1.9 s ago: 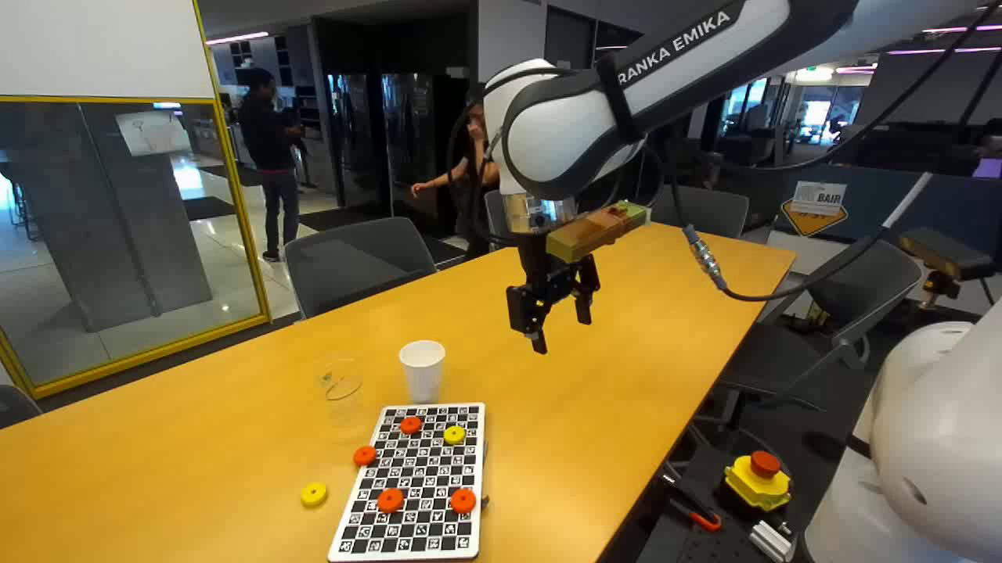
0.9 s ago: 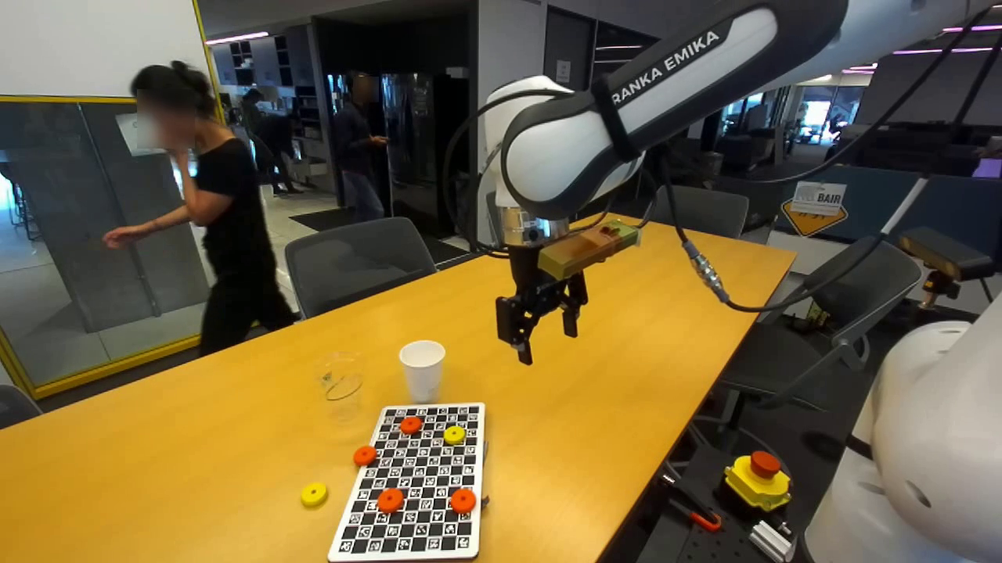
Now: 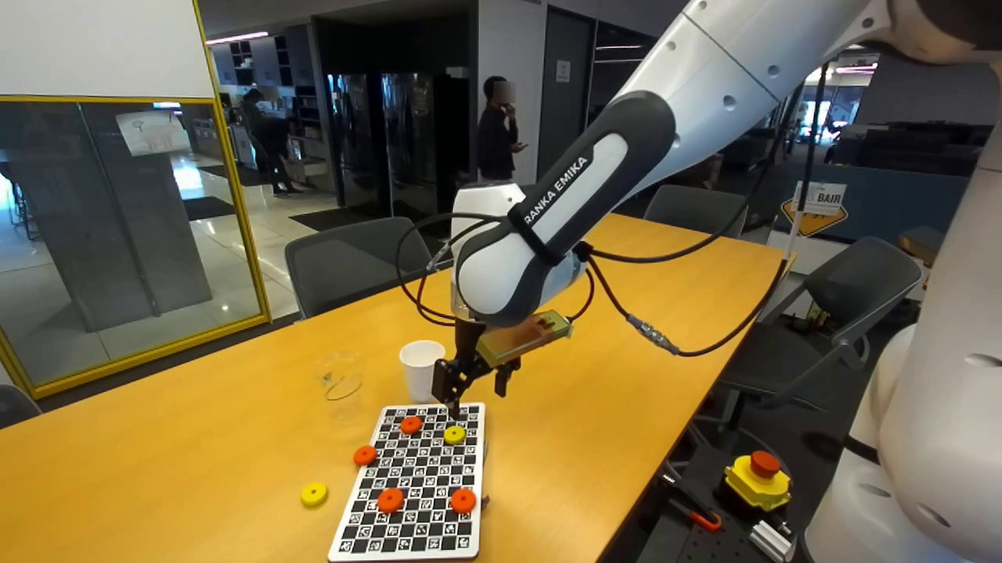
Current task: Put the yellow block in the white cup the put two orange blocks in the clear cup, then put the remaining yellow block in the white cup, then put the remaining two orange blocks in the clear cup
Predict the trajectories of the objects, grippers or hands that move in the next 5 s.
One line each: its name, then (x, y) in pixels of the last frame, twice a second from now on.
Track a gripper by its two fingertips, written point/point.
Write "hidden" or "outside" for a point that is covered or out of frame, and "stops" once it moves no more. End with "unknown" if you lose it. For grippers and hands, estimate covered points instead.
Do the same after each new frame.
yellow round block: (454, 435) (454, 435) (454, 435) (454, 435) (454, 435) (454, 435) (456, 434) (459, 428) (454, 401) (437, 358) (431, 342)
gripper: (498, 394)/(456, 416) (481, 415)/(440, 438) (472, 422)/(432, 444) (475, 422)/(436, 444) (475, 421)/(437, 444) (473, 423)/(435, 447) (468, 426)/(443, 442) (468, 427)/(451, 438) (466, 398)/(447, 408) (443, 352)/(423, 359) (439, 336)/(421, 342)

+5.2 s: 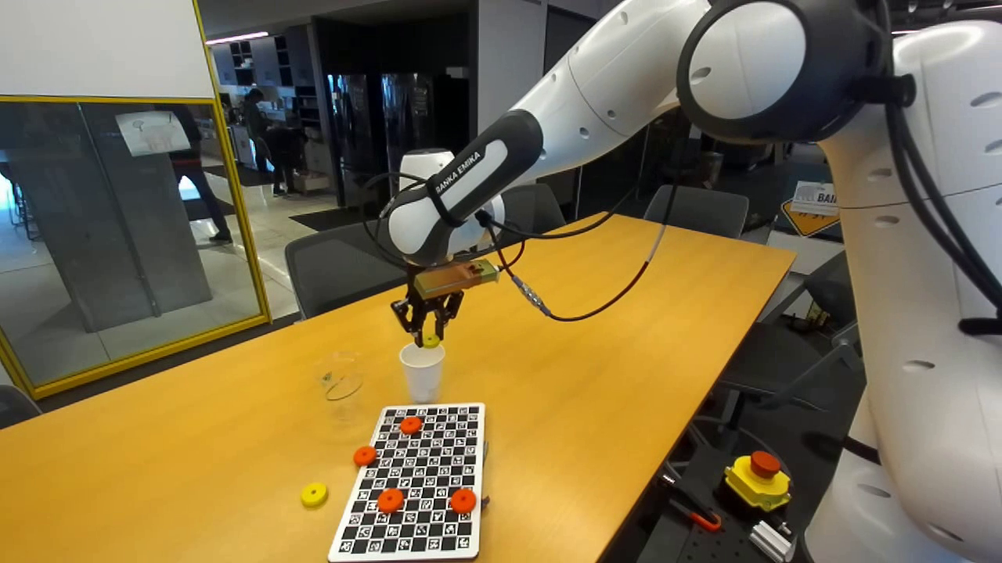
gripper: (439, 338)/(421, 344) (434, 345)/(416, 351) (442, 338)/(405, 351) (440, 361)/(397, 379) (430, 403)/(380, 422) (434, 412)/(385, 427) (439, 412)/(392, 426) (433, 413)/(388, 427) (435, 414)/(390, 428) (437, 414)/(392, 429) (434, 418)/(398, 430)

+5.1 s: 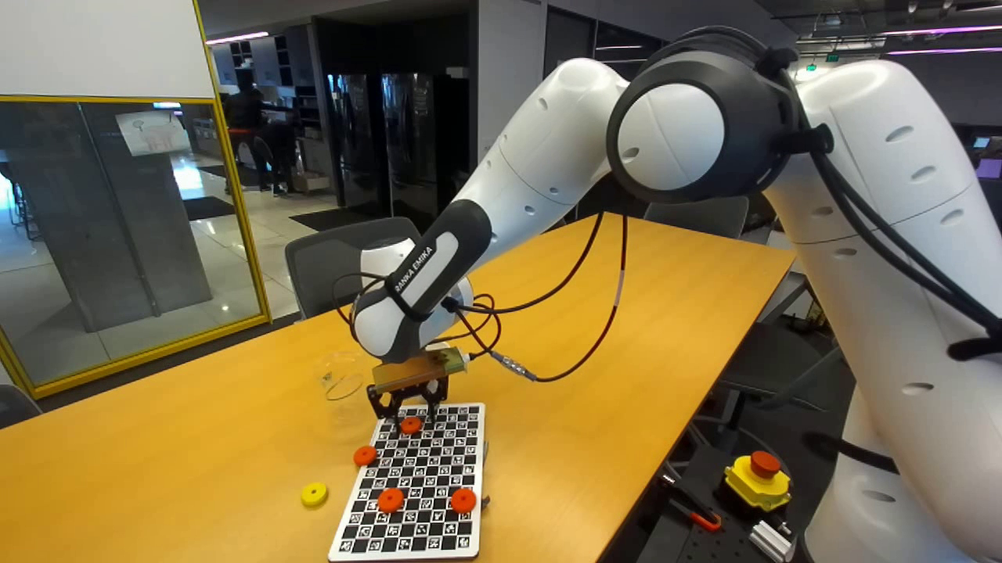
orange round block: (410, 425) (413, 425) (391, 398) (369, 370) (360, 367) (352, 363) (344, 368) (344, 406) (346, 411) (346, 411) hidden
gripper: (432, 419)/(400, 430) (426, 423)/(405, 430) (408, 400)/(386, 408) (381, 367)/(358, 374) (369, 356)/(346, 363) (364, 350)/(343, 356) (356, 358)/(335, 365) (368, 350)/(322, 363) (379, 362)/(331, 378) (400, 412)/(351, 437) (400, 436)/(350, 464)

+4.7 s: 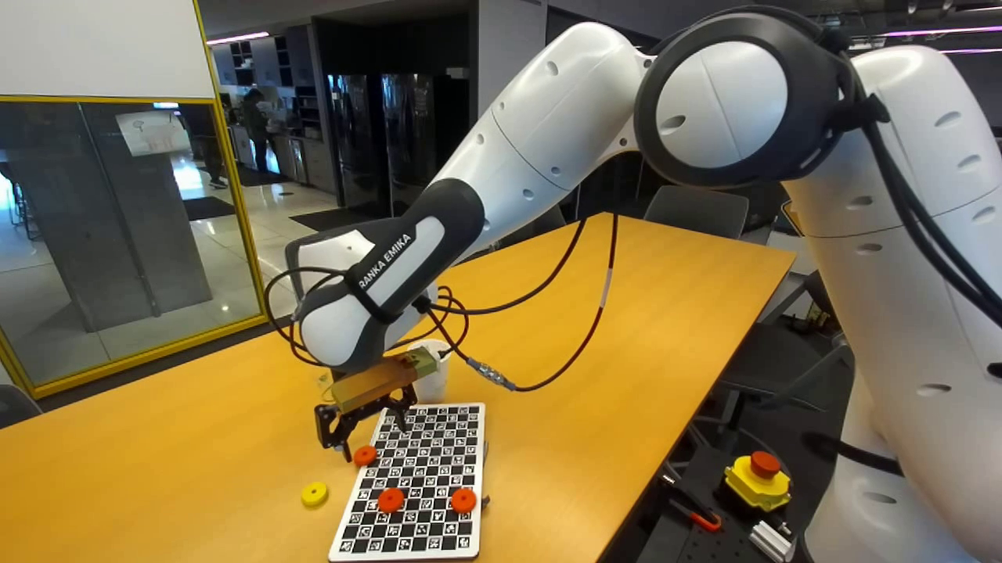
orange round block: (365, 455) (365, 455) (365, 455) (365, 455) (365, 455) (368, 450) (364, 422) (356, 390) (350, 368) (348, 360) (343, 369)
gripper: (401, 429)/(352, 456) (399, 438)/(350, 465) (399, 446)/(351, 475) (392, 442)/(344, 470) (387, 444)/(350, 466) (378, 444)/(357, 456) (377, 419)/(355, 430) (368, 379)/(346, 390) (362, 363)/(340, 373) (360, 354)/(340, 363) (356, 358)/(335, 368)

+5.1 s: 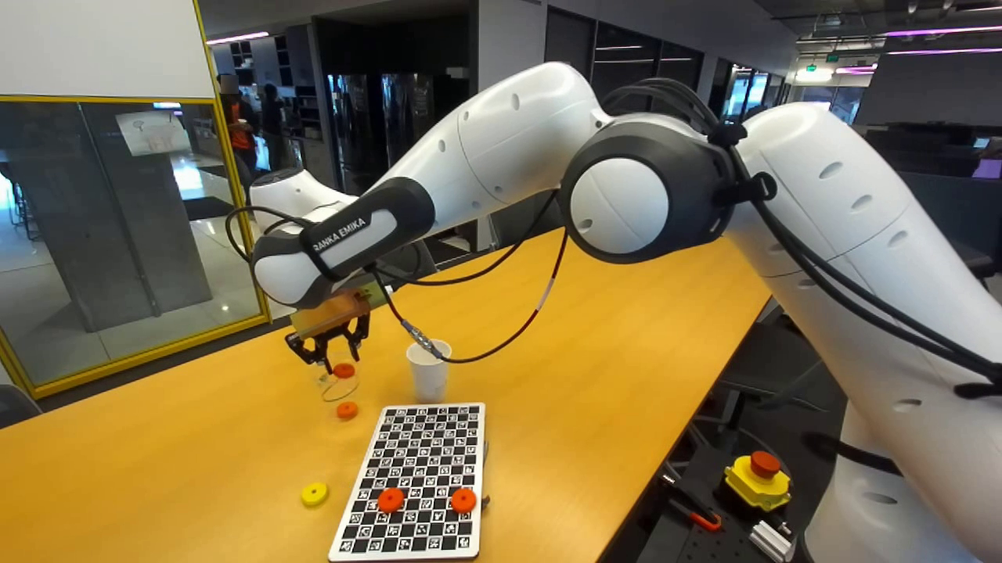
orange round block: (343, 371) (342, 384) (342, 398) (341, 407) hidden hidden hidden hidden hidden hidden hidden
yellow round block: (313, 494) (313, 494) (313, 494) (313, 494) (313, 494) (313, 494) (313, 494) (313, 494) (312, 493) (316, 484) (340, 434)
gripper: (356, 357)/(333, 369) (361, 344)/(315, 366) (368, 354)/(319, 377) (362, 409)/(307, 437) (357, 450)/(300, 480) (351, 471)/(293, 501) (339, 482)/(281, 514) (338, 484)/(281, 516) (331, 484)/(294, 504) (327, 482)/(302, 496) (347, 425)/(324, 437)

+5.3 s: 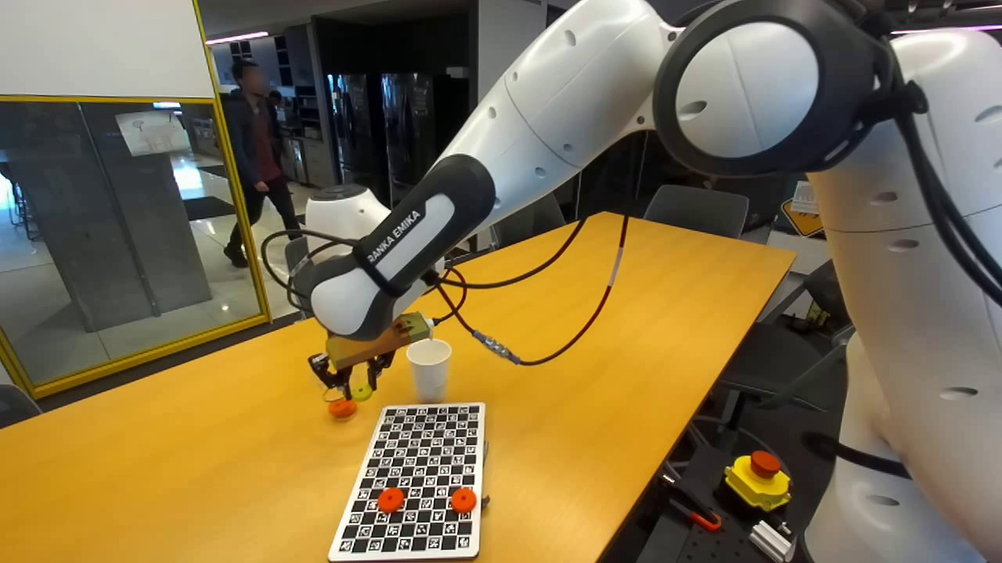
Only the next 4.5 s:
yellow round block: (360, 393) (389, 367) (416, 346) (423, 348) hidden hidden hidden hidden hidden hidden
gripper: (372, 387)/(349, 396) (408, 350)/(387, 356) (427, 342)/(407, 348) (435, 344)/(416, 350) (438, 341)/(414, 348) (449, 334)/(406, 347) (452, 378)/(405, 396) (440, 432)/(389, 459) (429, 467)/(377, 502) (414, 482)/(363, 518)

